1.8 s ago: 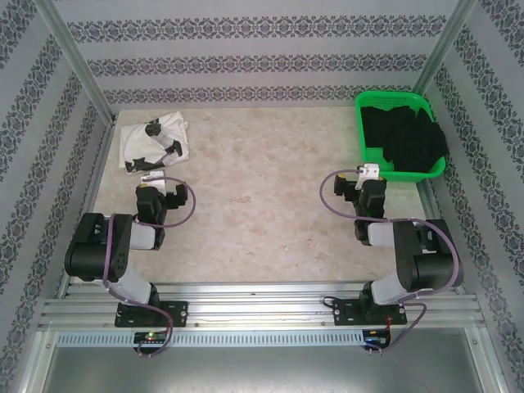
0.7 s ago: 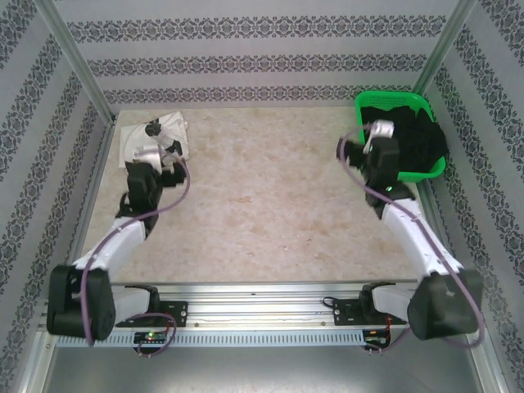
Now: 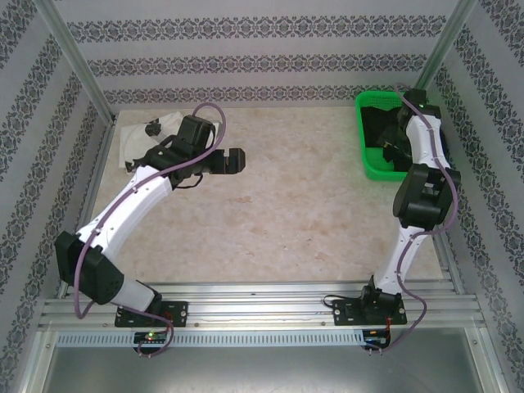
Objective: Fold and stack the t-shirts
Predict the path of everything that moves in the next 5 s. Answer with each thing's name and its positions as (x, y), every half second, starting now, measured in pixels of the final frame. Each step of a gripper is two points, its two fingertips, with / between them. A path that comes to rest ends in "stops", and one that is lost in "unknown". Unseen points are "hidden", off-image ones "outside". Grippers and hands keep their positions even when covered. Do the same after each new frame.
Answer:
black t-shirt: (404, 138) (404, 138) (380, 98) (287, 112) (244, 165) (257, 208) (256, 208) (252, 199) (244, 188) (230, 181) (233, 149)
robot's left gripper: (210, 160)/(239, 160) (195, 162)/(226, 161) (160, 158)/(190, 149) (148, 88)/(179, 78) (166, 163)/(194, 156) (222, 204)/(248, 211) (233, 250)/(250, 257) (240, 205)/(241, 205) (199, 147)/(199, 147) (188, 132)/(188, 132) (147, 91)/(147, 91)
robot's right gripper: (388, 146)/(413, 159) (393, 149)/(408, 159) (394, 78)/(394, 79) outside (286, 169)/(287, 169) (308, 147)/(328, 165) (302, 211)/(325, 227) (297, 194)/(320, 208) (292, 154)/(312, 162) (286, 171)/(298, 176) (304, 126)/(305, 127)

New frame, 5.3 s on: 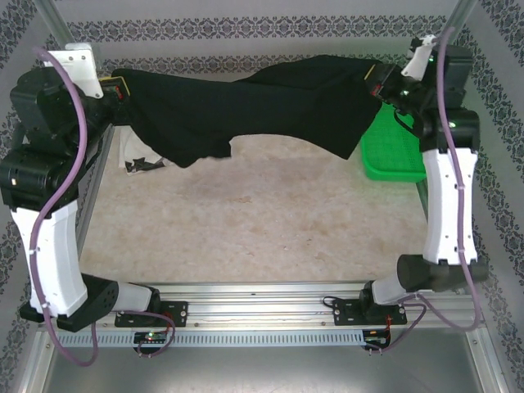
black t-shirt: (250, 107) (248, 162) (253, 167) (258, 172) (260, 174) (260, 174) (262, 163) (265, 144) (269, 136) (268, 143) (275, 75)
robot's left gripper: (116, 80)/(117, 80) (142, 89)/(143, 89) (173, 120)/(191, 119) (158, 200)/(181, 187) (176, 259)/(192, 247) (188, 245)/(188, 245) (188, 216)/(188, 216) (172, 150)/(173, 150) (104, 77)/(104, 77) (145, 30)/(145, 30) outside
robot's right gripper: (369, 74)/(369, 74) (365, 111)/(365, 112) (341, 121)/(353, 131) (350, 175)/(369, 190) (351, 204)/(366, 216) (360, 208)/(372, 220) (360, 223)/(367, 230) (380, 164)/(380, 164) (426, 83)/(426, 83) (403, 40)/(403, 40) (413, 11)/(413, 11)

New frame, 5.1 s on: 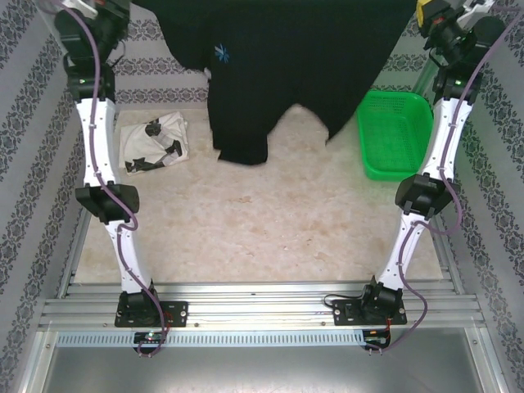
black t-shirt: (277, 57) (263, 66) (257, 136) (253, 174) (253, 191) (257, 193) (259, 188) stops
robot's left gripper: outside (117, 7)/(117, 7) (158, 164)/(158, 164) (155, 225)/(156, 225) (141, 252)/(141, 251) (148, 221)/(148, 221) (165, 180)/(165, 180) (169, 171)/(169, 171) (164, 170)/(164, 170) (167, 168)/(168, 167) (144, 181)/(167, 163)
robot's right gripper: (424, 1)/(424, 1) (407, 16)/(407, 16) (363, 156)/(363, 157) (363, 207)/(363, 207) (375, 227)/(375, 227) (365, 231)/(365, 231) (368, 220)/(369, 220) (364, 217)/(365, 218) (362, 213)/(362, 213) (357, 206)/(358, 208) (358, 189)/(374, 204)

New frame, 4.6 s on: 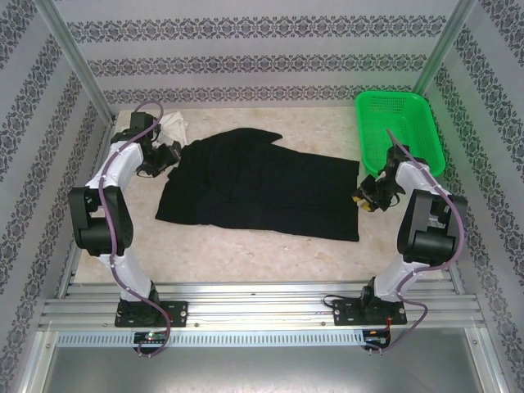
black t-shirt: (258, 186) (258, 186) (258, 186) (260, 186) (261, 186) (262, 188) (262, 188) (263, 188) (261, 193) (257, 200) (257, 201)
robot's left gripper: (164, 169)/(174, 162) (143, 203)/(163, 184) (155, 223)/(165, 210) (160, 209)/(160, 209) (144, 221)/(146, 218) (164, 228)/(172, 216) (164, 227)/(172, 216) (168, 215)/(168, 214) (153, 210)/(153, 210) (148, 234)/(154, 228) (174, 219)/(192, 209)
robot's right gripper: (356, 200)/(361, 206) (354, 204)/(370, 219) (345, 228)/(359, 242) (347, 230)/(354, 237) (359, 237)/(359, 237) (358, 241)/(358, 241) (357, 241)/(357, 241) (355, 241)/(356, 241) (356, 244)/(357, 244) (355, 241)/(360, 246) (341, 203)/(364, 221)

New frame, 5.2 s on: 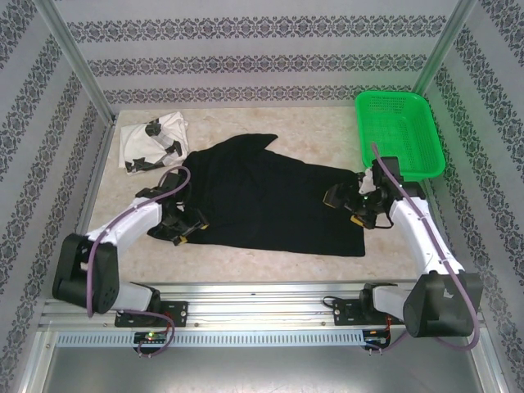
robot's left gripper: (187, 238)/(203, 227) (196, 230)/(205, 222) (202, 216)/(202, 216) (196, 224)/(202, 219) (196, 233)/(202, 227) (196, 228)/(203, 221) (198, 223)/(203, 217) (200, 223)/(201, 222) (204, 208)/(204, 208) (215, 191)/(215, 191) (223, 185)/(223, 185)

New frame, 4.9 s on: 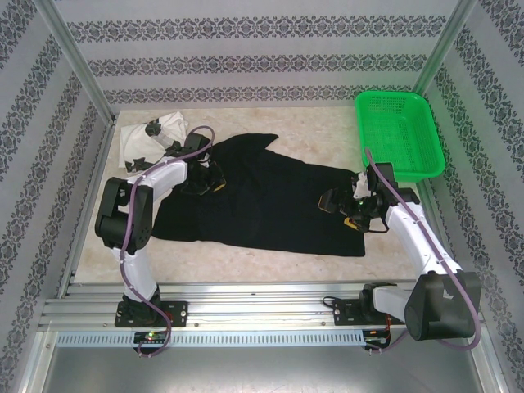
black t-shirt: (257, 201) (257, 201) (257, 201) (257, 201) (248, 207) (236, 215) (228, 219) stops
robot's left gripper: (222, 185)/(222, 185) (228, 183)/(228, 183) (205, 184)/(226, 171) (177, 218)/(191, 206) (153, 234)/(162, 220) (147, 255)/(156, 239) (138, 235)/(152, 213) (148, 191)/(167, 173) (151, 180)/(169, 163) (156, 176)/(173, 160) (157, 181)/(175, 165)
robot's right gripper: (322, 207)/(344, 221) (322, 206)/(344, 221) (326, 210)/(350, 224) (317, 206)/(342, 218) (332, 200)/(357, 214) (333, 173)/(355, 187) (321, 167)/(336, 176) (318, 173)/(328, 178) (325, 173)/(325, 173) (327, 158)/(327, 159) (327, 178)/(337, 182)

